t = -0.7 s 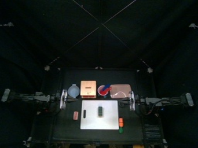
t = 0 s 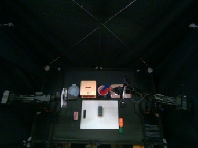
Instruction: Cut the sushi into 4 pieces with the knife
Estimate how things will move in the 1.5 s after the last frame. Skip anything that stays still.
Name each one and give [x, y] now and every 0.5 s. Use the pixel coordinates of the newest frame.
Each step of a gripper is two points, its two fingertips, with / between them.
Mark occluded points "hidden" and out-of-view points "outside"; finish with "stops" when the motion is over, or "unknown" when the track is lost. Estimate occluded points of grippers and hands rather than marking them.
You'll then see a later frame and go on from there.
left gripper: [78, 98]/[78, 97] [80, 95]/[80, 95] [83, 95]/[83, 95] [83, 95]/[83, 95]
right gripper: [111, 90]/[111, 89] [108, 88]/[106, 87] [107, 89]/[104, 87] [106, 89]/[103, 87]

